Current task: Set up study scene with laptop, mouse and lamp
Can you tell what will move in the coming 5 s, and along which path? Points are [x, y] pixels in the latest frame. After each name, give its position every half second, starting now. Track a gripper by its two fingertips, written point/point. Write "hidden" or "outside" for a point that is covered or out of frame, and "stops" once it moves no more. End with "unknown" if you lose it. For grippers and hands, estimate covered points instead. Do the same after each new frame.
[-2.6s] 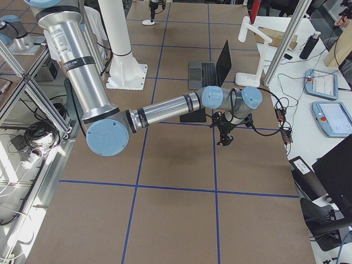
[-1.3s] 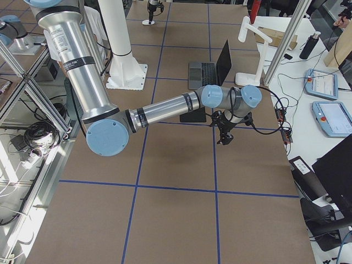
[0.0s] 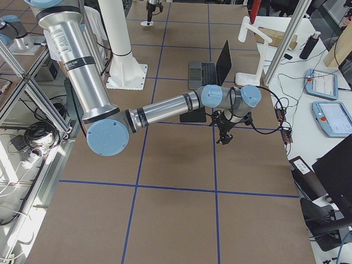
white computer mouse: [147, 24] [146, 28] [153, 34] [164, 41] [175, 50] [184, 61] [189, 77] [194, 95] hidden hidden hidden
robot's left gripper: [148, 24]/[148, 26] [146, 27]/[146, 29] [153, 35]/[153, 37] [165, 41]/[166, 42] [175, 48]/[176, 50] [185, 60]/[186, 63] [194, 78]/[194, 83] [195, 92]/[196, 98] [192, 97]/[193, 103] [190, 99]/[191, 105] [190, 100]/[191, 106]

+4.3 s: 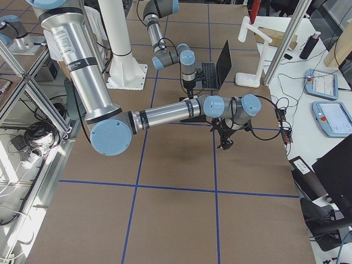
robot's left gripper: [190, 99]/[191, 104] [190, 100]/[191, 105] [190, 98]/[191, 106] [190, 95]/[192, 104] [188, 74]/[188, 81] [190, 50]/[188, 56] [197, 27]/[193, 32] [199, 10]/[196, 14] [199, 6]/[196, 10] [198, 5]/[196, 9] [195, 2]/[193, 6]
robot's right gripper: [212, 132]/[219, 147] [212, 131]/[219, 146] [212, 130]/[219, 146] [213, 130]/[219, 145] [213, 130]/[220, 145] [214, 132]/[221, 147] [213, 140]/[219, 156] [197, 146]/[202, 162] [195, 146]/[200, 162] [195, 141]/[200, 157] [186, 138]/[191, 154]

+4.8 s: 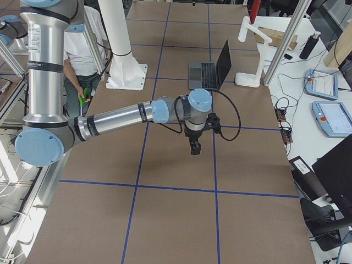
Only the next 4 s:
robot's left gripper: [195, 3]/[193, 7] [196, 0]/[194, 5] outside/[194, 4] outside/[193, 3] outside/[193, 2] outside/[191, 1] outside/[192, 1] outside/[194, 1] outside/[194, 1]
robot's right gripper: [188, 137]/[193, 153] [185, 139]/[189, 156] [184, 143]/[189, 159] [184, 155]/[186, 174] [183, 161]/[185, 180] [178, 164]/[178, 183] stops

